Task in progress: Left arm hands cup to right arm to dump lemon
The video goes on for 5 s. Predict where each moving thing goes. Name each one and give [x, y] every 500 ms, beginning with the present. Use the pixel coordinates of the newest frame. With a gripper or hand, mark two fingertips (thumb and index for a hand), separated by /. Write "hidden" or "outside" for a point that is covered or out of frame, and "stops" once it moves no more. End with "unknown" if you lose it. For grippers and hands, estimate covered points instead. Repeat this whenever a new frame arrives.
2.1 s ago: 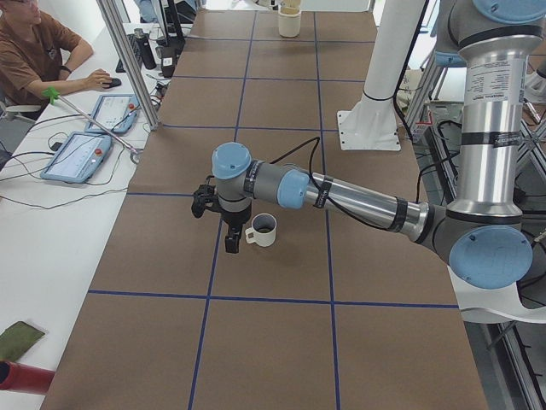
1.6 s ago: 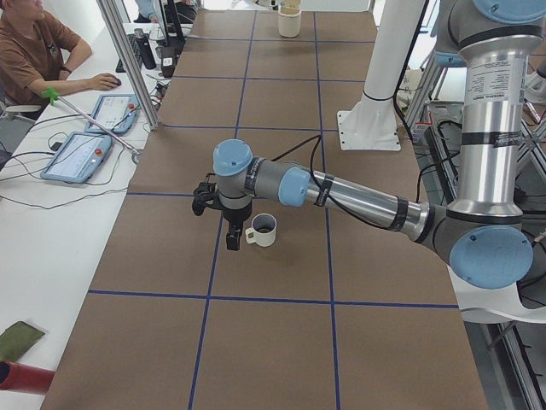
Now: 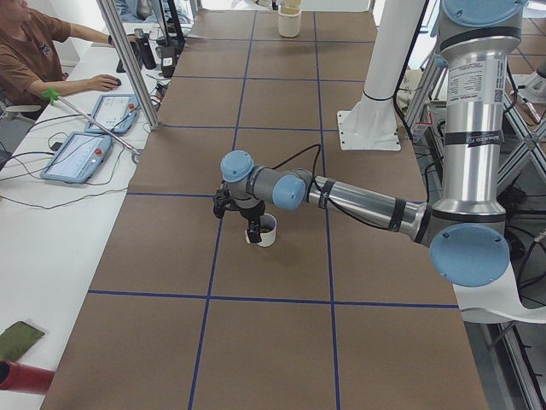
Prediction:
white mug: [263, 230] [263, 230] [263, 230] [263, 230] [263, 229] [263, 228] [258, 199] [253, 166] [249, 137] [246, 120] [239, 111]
human hand on the left: [130, 41]/[137, 38] [90, 53]/[91, 55] [61, 66]/[58, 71] [59, 79]/[56, 83] stops
robot's left gripper: [259, 240]/[261, 216] [262, 248]/[264, 225] [262, 249]/[264, 226] [264, 245]/[265, 223] [266, 247]/[267, 230] [266, 236]/[266, 234] [260, 204]/[260, 203] [253, 164]/[253, 163] [254, 138]/[254, 137] [251, 120]/[251, 120] [245, 112]/[245, 112]
robot's right gripper: [275, 7]/[273, 1] [275, 8]/[273, 2] [275, 8]/[273, 2] [275, 8]/[274, 2] [275, 8]/[274, 2] [275, 8]/[273, 2] [273, 8]/[271, 2] [272, 13]/[267, 8] [268, 20]/[261, 14] [257, 32]/[250, 25] [253, 48]/[245, 40]

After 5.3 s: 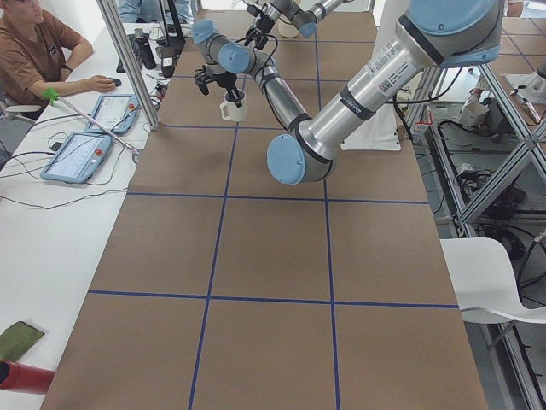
white mug: [235, 106] [233, 99] [231, 92] [233, 87] [238, 86] [243, 85] [247, 84] [250, 83] [252, 82] [255, 81] [258, 81]
human hand on the left: [60, 79]/[56, 84] [60, 79]/[56, 84] [60, 79]/[56, 84] [60, 79]/[56, 84] [60, 79]/[56, 84] [60, 79]/[56, 84] [58, 73]/[55, 76] [53, 53]/[50, 51] [47, 32]/[46, 26] [44, 21]/[44, 13] [44, 21]/[43, 12]
robot's left gripper: [241, 107]/[240, 106] [236, 97]/[235, 97] [235, 91]/[234, 90] [239, 85]/[239, 85] [247, 84]/[247, 83] [252, 83]/[252, 83] [254, 82]/[253, 81] [257, 81]/[257, 81] [260, 80]/[259, 80] [262, 80]/[262, 79] [267, 77]/[266, 77]
robot's right gripper: [252, 55]/[245, 48] [259, 73]/[251, 66] [267, 85]/[259, 77] [267, 87]/[259, 79] [267, 86]/[260, 76] [265, 89]/[259, 79] stops

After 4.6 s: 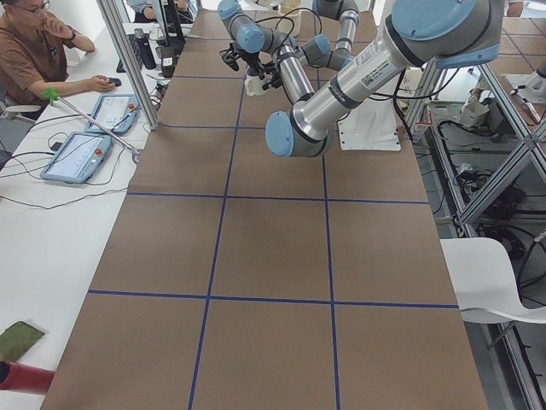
human hand on the left: [44, 21]/[44, 13] [44, 21]/[43, 12] [44, 20]/[43, 12] [44, 20]/[43, 12] [47, 36]/[46, 33] [51, 55]/[49, 57] [54, 73]/[53, 80] [58, 78]/[55, 83] stops
robot's left gripper: [263, 79]/[262, 79] [267, 77]/[267, 77] [268, 77]/[268, 77] [269, 78]/[266, 75] [269, 72]/[257, 61] [265, 69]/[252, 57] [264, 74]/[252, 62] [264, 76]/[251, 64] [263, 78]/[251, 67] stops
robot's right gripper: [263, 88]/[257, 77] [263, 88]/[257, 78] [263, 89]/[257, 78] [262, 89]/[257, 79] [262, 88]/[257, 78] [260, 78]/[256, 69] [261, 63]/[257, 54] [261, 47]/[259, 39] [267, 38]/[265, 32] [273, 28]/[272, 23] [277, 16]/[277, 15]

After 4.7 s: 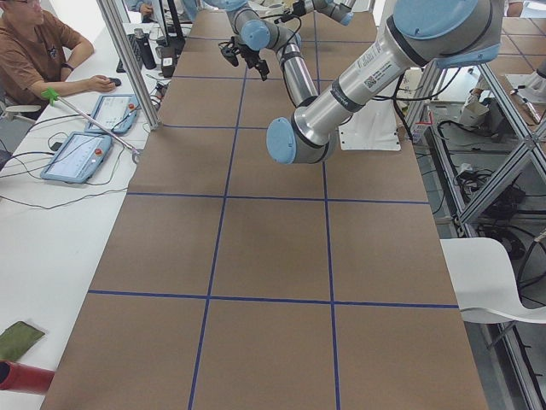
robot's right gripper: [275, 22]/[274, 18] [279, 12]/[280, 12] [284, 6]/[286, 10] [285, 1]/[288, 10] outside/[289, 9] outside/[289, 10] outside/[286, 10] outside/[284, 7] outside/[286, 5] outside/[287, 2] outside

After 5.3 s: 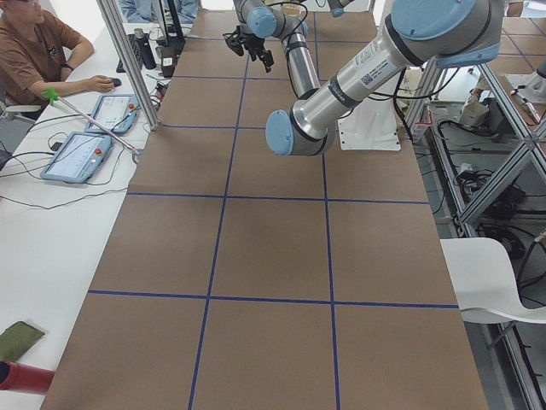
robot's left gripper: [269, 73]/[256, 62] [268, 73]/[255, 62] [268, 73]/[255, 63] [268, 73]/[255, 63] [268, 74]/[255, 63] [265, 74]/[253, 63] [260, 75]/[248, 63] [251, 76]/[240, 64] [243, 79]/[232, 66] [237, 79]/[226, 66] [236, 81]/[225, 68]
robot's right gripper: outside outside outside outside outside outside/[254, 3] [236, 6]/[242, 12] [226, 29]/[231, 30] [229, 53]/[232, 49] [237, 67]/[239, 61] [243, 74]/[244, 68]

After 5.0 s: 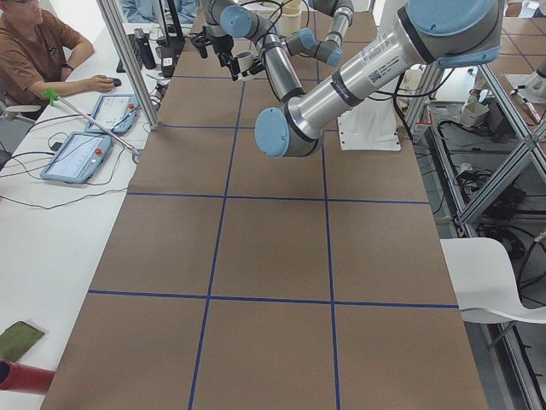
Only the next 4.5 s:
white mug: [244, 64] [247, 71] [251, 78] stops
robot's left gripper: [236, 81]/[225, 68] [235, 81]/[225, 68] [236, 82]/[225, 69] [239, 81]/[229, 68] [248, 80]/[239, 67] [257, 81]/[249, 70] [258, 83]/[251, 74] [259, 83]/[253, 75] stops
robot's right gripper: [243, 74]/[244, 68] [248, 83]/[249, 76] [252, 89]/[251, 79] stops

